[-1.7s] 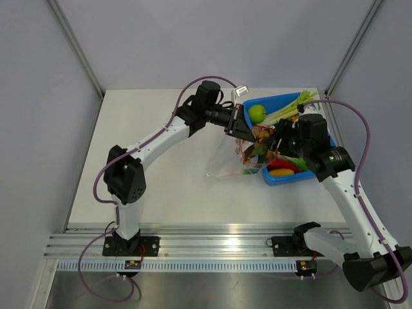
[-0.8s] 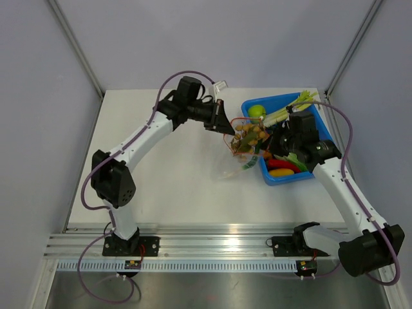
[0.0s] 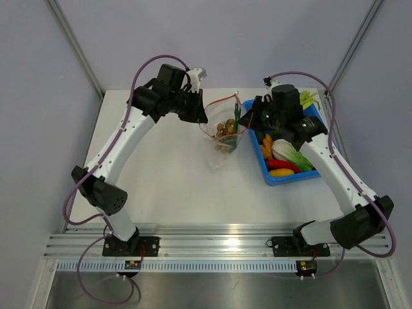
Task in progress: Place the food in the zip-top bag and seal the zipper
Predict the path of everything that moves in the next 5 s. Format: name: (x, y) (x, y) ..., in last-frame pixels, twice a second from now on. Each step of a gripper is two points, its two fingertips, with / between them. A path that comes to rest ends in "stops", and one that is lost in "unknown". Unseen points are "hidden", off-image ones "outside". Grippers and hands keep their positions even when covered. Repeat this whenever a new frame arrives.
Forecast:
clear zip-top bag with orange zipper: (223, 130) (220, 135) (216, 139) (213, 141) (212, 142) (214, 143) stops
bunch of brown longans with leaves: (225, 135) (219, 142) (213, 148) (206, 148) stops
green onion: (234, 134) (230, 140) (226, 143) (223, 145) (223, 146) (225, 147) stops
robot's left gripper: (207, 121)/(207, 121) (209, 142)/(209, 142) (204, 115)/(204, 115) (205, 127)/(205, 127) (208, 126)/(208, 126) (211, 128)/(211, 128) (213, 129)/(213, 129) (213, 130)/(213, 130) (213, 132)/(213, 132) stops
robot's right gripper: (239, 122)/(239, 122) (237, 143)/(237, 143) (234, 131)/(234, 131) (230, 136)/(242, 138) (265, 114)/(282, 118) (282, 145)/(301, 150) (281, 151)/(300, 149) (270, 153)/(287, 149) (273, 154)/(289, 149) (277, 156)/(292, 144) (278, 151)/(293, 139)

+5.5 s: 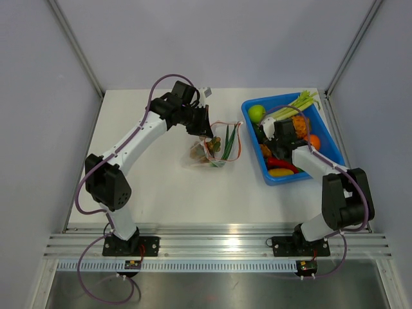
clear zip-top bag with orange zipper: (214, 147) (214, 147) (214, 147) (214, 147) (214, 147) (214, 147) (215, 147) (222, 145) stops
bunch of brown longans with leaves: (205, 150) (205, 150) (205, 150) (205, 150) (205, 150) (205, 151) (206, 151) (215, 150) (218, 151) (218, 153) (217, 156)
green onion: (225, 149) (225, 149) (225, 149) (225, 150) (225, 150) (225, 150) (227, 151) (233, 149) (237, 152) (235, 156) (231, 161)
green and white napa cabbage: (290, 154) hidden (284, 143) (283, 143) (284, 142) (284, 140) (289, 133) (291, 118) (266, 111) (245, 121) (240, 126)
robot's left gripper: (212, 136)/(212, 136) (212, 136)/(212, 136) (212, 136)/(212, 136) (213, 137)/(213, 137) (213, 138)/(213, 138) (213, 138)/(213, 138) (213, 139)/(213, 139) (219, 128)/(219, 128) (223, 128)/(223, 128) (225, 128)/(225, 128) (228, 127)/(228, 127)
robot's right gripper: (279, 151)/(288, 145) (281, 140)/(288, 134) (277, 130)/(291, 124) (278, 122)/(296, 133) (282, 138)/(286, 159) (291, 136)/(287, 156) (289, 144)/(288, 145) (299, 118)/(299, 118) (268, 112)/(268, 112) (246, 125)/(246, 125) (245, 128)/(245, 128)

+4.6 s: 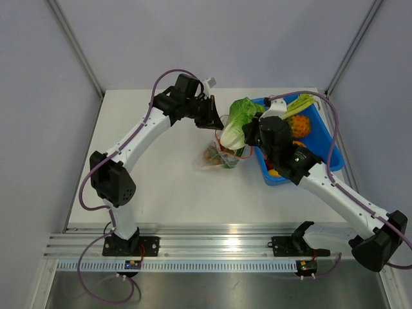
clear zip-top bag with orange zipper: (225, 147) (223, 148) (214, 151) (209, 142) (216, 139) (216, 133) (222, 128) (227, 136) (232, 139) (230, 135) (229, 134)
bunch of brown longans with leaves: (218, 153) (216, 156) (204, 155) (197, 144) (203, 143) (202, 136) (210, 132) (213, 140) (219, 145) (218, 138) (217, 137)
green onion: (234, 157) (230, 162) (222, 164) (213, 158) (217, 157) (216, 153) (224, 148) (232, 153) (237, 156) (234, 151) (233, 151)
green and white napa cabbage: (241, 124) (240, 126) (232, 133) (233, 138) (240, 137) (243, 133) (251, 126) stops
robot's left gripper: (224, 128)/(224, 128) (229, 127)/(229, 127) (228, 124)/(228, 124) (230, 122)/(230, 122) (231, 121)/(231, 121) (234, 115)/(234, 115) (240, 106)/(240, 106) (256, 118)/(256, 118) stops
robot's right gripper: (246, 127)/(246, 127) (244, 129)/(244, 129) (228, 141)/(244, 140) (246, 130)/(265, 131) (267, 134)/(283, 141) (277, 145)/(287, 155) (263, 144)/(272, 153) (260, 133)/(268, 142) (264, 133)/(271, 143) (260, 137)/(265, 145) (261, 139)/(265, 146)

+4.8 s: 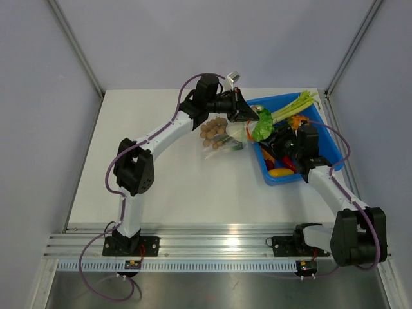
clear zip-top bag with orange zipper: (229, 131) (230, 139) (233, 147) (232, 153) (224, 147) (223, 143) (232, 148) (236, 148) (236, 146) (237, 142) (241, 138)
bunch of brown longans with leaves: (215, 133) (220, 144) (224, 155) (225, 164) (211, 155) (205, 148) (219, 155) (224, 155) (224, 151) (224, 148) (231, 144)
green onion: (230, 148) (237, 156) (243, 161) (245, 163) (232, 160) (225, 160) (236, 164) (240, 164) (241, 162) (241, 160) (247, 156)
green and white napa cabbage: (250, 127) (252, 128) (250, 130) (243, 135) (235, 138) (236, 138) (246, 136) (250, 135) (252, 134) (255, 133) (263, 127)
robot's left gripper: (259, 118)/(259, 118) (258, 120)/(258, 120) (257, 122)/(257, 122) (257, 123)/(257, 123) (257, 123)/(257, 123) (257, 124)/(257, 124) (256, 126)/(256, 126) (263, 120)/(263, 120) (264, 122)/(264, 122) (266, 118)/(266, 118) (266, 114)/(266, 114)
robot's right gripper: (259, 139)/(263, 145) (270, 128)/(283, 141) (265, 125)/(277, 137) (260, 125)/(260, 125) (249, 142)/(249, 142) (247, 142)/(247, 142) (254, 143)/(254, 143) (259, 134)/(259, 134) (257, 139)/(268, 141) (282, 136)/(294, 144) (269, 148)/(274, 159)

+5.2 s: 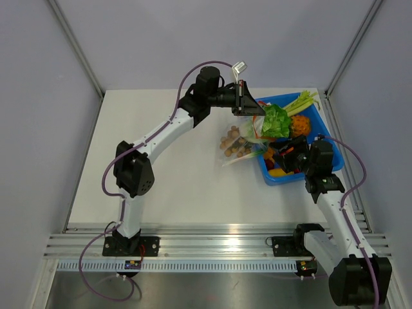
clear zip-top bag with orange zipper: (243, 136) (242, 137) (241, 139) (239, 140) (238, 141) (243, 145) (241, 145) (242, 148) (243, 155) (243, 151) (227, 144)
bunch of brown longans with leaves: (235, 142) (233, 144) (231, 147) (228, 147) (226, 147) (234, 153) (231, 154) (232, 157) (235, 166) (234, 162) (219, 160)
green onion: (250, 155) (247, 157) (248, 158) (248, 157) (247, 157) (253, 161) (252, 160) (254, 161) (258, 165) (256, 165) (237, 160)
green and white napa cabbage: (266, 124) (264, 126) (261, 126) (259, 125) (257, 125) (261, 127) (258, 127) (258, 129) (256, 135) (258, 131) (232, 122)
robot's left gripper: (266, 112)/(266, 112) (265, 113)/(265, 113) (264, 115)/(264, 115) (264, 115)/(264, 115) (265, 115)/(265, 115) (263, 119)/(263, 119) (264, 117)/(264, 117) (266, 119)/(266, 119) (268, 124)/(268, 124) (265, 121)/(265, 121) (228, 105)/(228, 105)
robot's right gripper: (270, 144)/(274, 155) (275, 141)/(276, 152) (276, 139)/(276, 151) (274, 136)/(273, 147) (268, 139)/(268, 146) (277, 134)/(275, 142) (276, 134)/(274, 142) (275, 132)/(273, 140) (269, 133)/(269, 139) (268, 142)/(268, 142) (245, 121)/(245, 121)

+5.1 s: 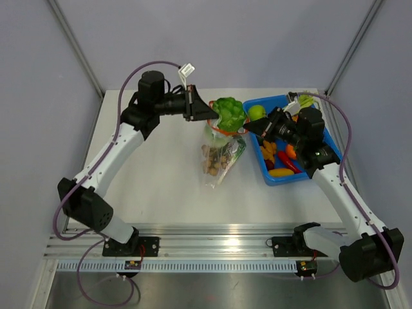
clear zip-top bag with orange zipper: (223, 143) (217, 146) (223, 127) (226, 131) (221, 143) (215, 149) (211, 149) (209, 149) (216, 141) (214, 148) (213, 152)
bunch of brown longans with leaves: (215, 160) (209, 158) (218, 142) (222, 147) (215, 157) (206, 160) (199, 158) (197, 158) (207, 153) (205, 158) (203, 161)
green onion: (233, 158) (227, 158) (234, 143) (238, 148) (232, 157) (225, 163) (219, 165) (218, 164) (222, 158) (223, 164) (223, 167)
green and white napa cabbage: (226, 120) (224, 129) (227, 113) (228, 113) (226, 126) (224, 134) (222, 135) (223, 135) (224, 127) (224, 134) (225, 138)
robot's left gripper: (219, 114)/(219, 114) (212, 110)/(212, 110) (213, 129)/(213, 129) (208, 94)/(208, 94) (212, 121)/(212, 121) (215, 124)/(215, 124) (215, 125)/(215, 125) (214, 127)/(214, 127) (212, 125)/(212, 125) (211, 108)/(211, 108) (214, 133)/(214, 133)
robot's right gripper: (245, 125)/(245, 125) (242, 122)/(242, 122) (242, 139)/(242, 139) (252, 110)/(252, 110) (247, 135)/(247, 135) (249, 137)/(252, 138) (244, 139)/(250, 141) (244, 141)/(244, 141) (244, 134)/(244, 134) (245, 113)/(245, 113) (238, 139)/(238, 139)

